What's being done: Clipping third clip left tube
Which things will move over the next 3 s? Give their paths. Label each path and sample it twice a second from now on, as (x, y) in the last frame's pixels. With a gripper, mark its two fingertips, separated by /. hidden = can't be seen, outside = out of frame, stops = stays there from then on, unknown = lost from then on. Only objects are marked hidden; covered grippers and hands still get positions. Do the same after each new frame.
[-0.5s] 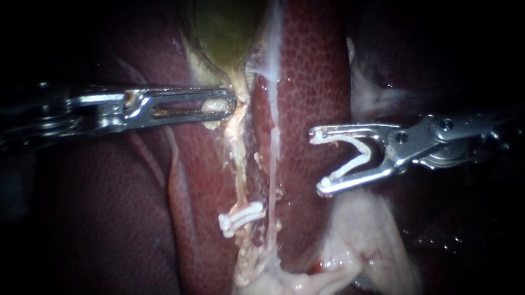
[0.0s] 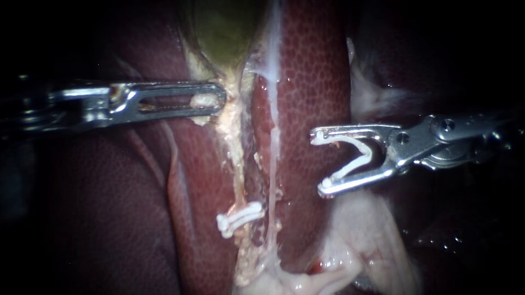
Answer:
white surgical clip: (344, 160) (317, 163) (290, 165) (253, 175) (219, 189) (205, 194) (200, 189)
gallbladder with pale duct: (225, 84) (219, 84) (213, 83) stops
left gripper: (226, 93)/(224, 102) (202, 85)/(201, 95) (179, 78)/(177, 88) (171, 76)/(169, 86) (172, 78)/(170, 87) stops
right gripper: (311, 134)/(319, 193) (285, 137)/(291, 194) (260, 140)/(263, 195) (227, 151)/(227, 204) (198, 165)/(195, 216) (177, 173)/(183, 223) (171, 167)/(177, 218)

